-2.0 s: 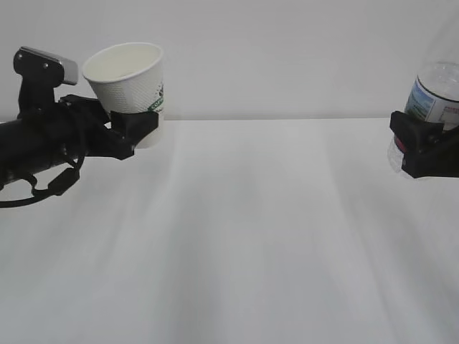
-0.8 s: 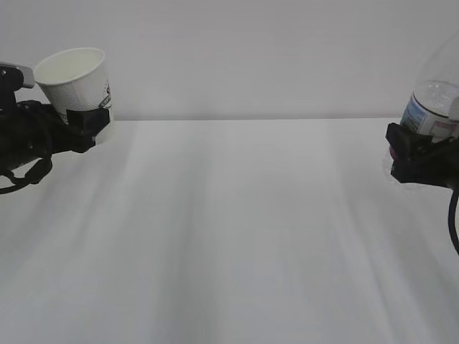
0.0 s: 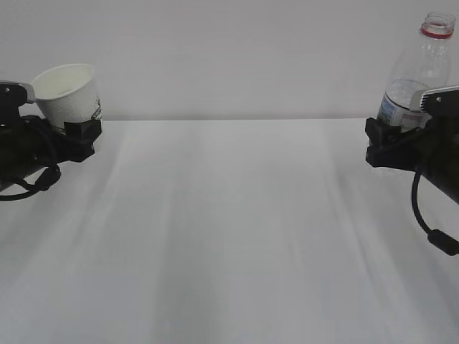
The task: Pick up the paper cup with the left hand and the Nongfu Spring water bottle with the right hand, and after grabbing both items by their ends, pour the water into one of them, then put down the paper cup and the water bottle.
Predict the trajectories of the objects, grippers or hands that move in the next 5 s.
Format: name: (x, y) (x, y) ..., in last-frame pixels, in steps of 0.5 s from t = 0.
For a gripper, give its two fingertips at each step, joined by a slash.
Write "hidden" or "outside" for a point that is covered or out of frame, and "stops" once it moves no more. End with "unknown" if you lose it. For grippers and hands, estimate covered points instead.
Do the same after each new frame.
white paper cup: (71, 107) (64, 106) (63, 105) (63, 105) (63, 105) (62, 103) (62, 101) (62, 101) (62, 101) (52, 99) (32, 104)
clear water bottle with red label: (410, 99) (395, 103) (383, 105) (372, 111) (366, 115) stops
robot's left gripper: (69, 123)/(98, 125) (63, 121)/(92, 123) (62, 120)/(91, 122) (62, 120)/(91, 122) (62, 120)/(91, 122) (61, 120)/(91, 122) (61, 116)/(90, 118) (61, 116)/(90, 118) (60, 116)/(90, 118) (54, 116)/(84, 117) (20, 115)/(51, 114)
robot's right gripper: (369, 130)/(404, 123) (357, 133)/(390, 126) (350, 133)/(381, 126) (341, 136)/(371, 130) (337, 142)/(365, 136) (333, 138)/(369, 131) (334, 134)/(371, 127) (342, 144)/(381, 138) (349, 151)/(389, 145) (352, 157)/(391, 150) (353, 155)/(391, 148)

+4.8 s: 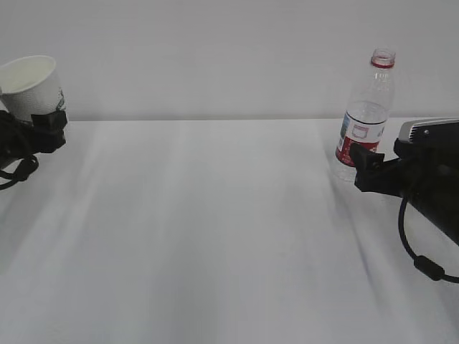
white paper cup: (33, 99) (31, 112) (30, 125) (31, 139) (33, 147) stops
robot's left gripper: (31, 115)/(62, 115) (22, 118)/(52, 118) (27, 138)/(57, 136) (28, 151)/(57, 149) (31, 163)/(60, 160) (29, 164)/(62, 160) (25, 159)/(65, 156) (14, 172)/(55, 168) (2, 166)/(44, 162) outside/(17, 117) outside
robot's right gripper: (353, 155)/(391, 148) (352, 155)/(389, 149) (351, 156)/(388, 149) (349, 157)/(385, 149) (349, 157)/(385, 149) (348, 157)/(384, 149) (348, 157)/(383, 149) (347, 157)/(383, 150) (356, 149)/(393, 141) (370, 126)/(411, 118) (398, 91)/(444, 81)

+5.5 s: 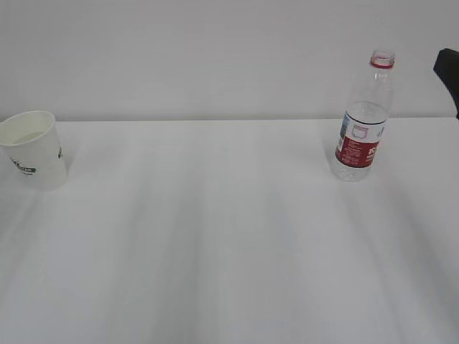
robot's right gripper: (442, 68)/outside outside outside outside outside stops

